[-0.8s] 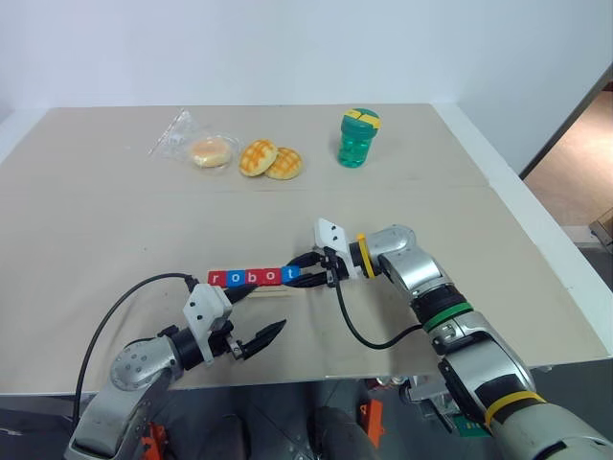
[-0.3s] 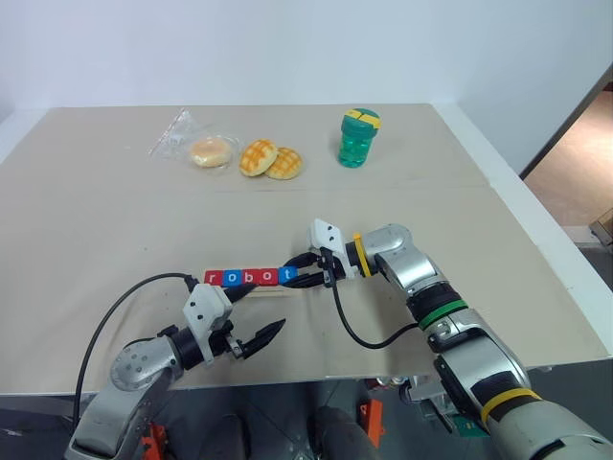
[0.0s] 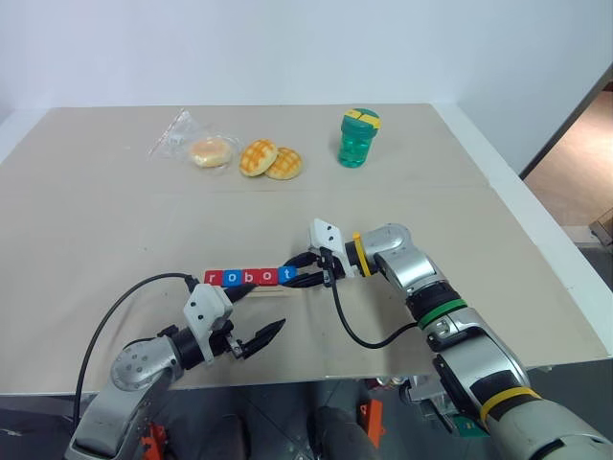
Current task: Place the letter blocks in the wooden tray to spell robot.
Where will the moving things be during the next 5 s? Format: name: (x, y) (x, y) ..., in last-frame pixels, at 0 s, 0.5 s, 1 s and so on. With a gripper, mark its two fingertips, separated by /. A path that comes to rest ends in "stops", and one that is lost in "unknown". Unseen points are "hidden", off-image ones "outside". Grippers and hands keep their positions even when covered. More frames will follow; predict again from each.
left gripper: (258, 284)/(285, 319) (258, 281)/(287, 313) (219, 275)/(252, 305) (221, 275)/(255, 306) (224, 276)/(257, 307) (228, 275)/(260, 308) (232, 276)/(263, 309) (237, 279)/(266, 312) (244, 286)/(270, 323) (247, 291)/(270, 329) (245, 292)/(269, 329)
right gripper: (283, 265)/(281, 285) (283, 267)/(282, 286) (284, 268)/(283, 287) (285, 266)/(283, 285) (285, 264)/(283, 283) (286, 265)/(283, 283) (287, 264)/(283, 288) (294, 243)/(284, 275) (302, 260)/(296, 276) (298, 283)/(297, 287) (293, 281)/(291, 285)

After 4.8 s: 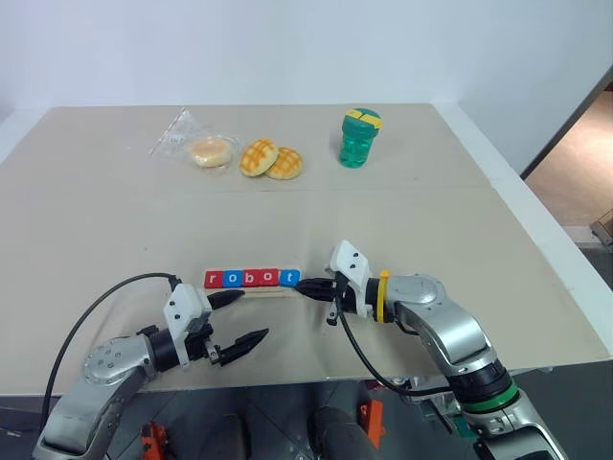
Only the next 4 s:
right gripper: (294, 284)/(292, 287) (290, 278)/(289, 282) (291, 279)/(289, 283) (294, 285)/(293, 289) (291, 281)/(290, 285) (297, 274)/(295, 278) stops

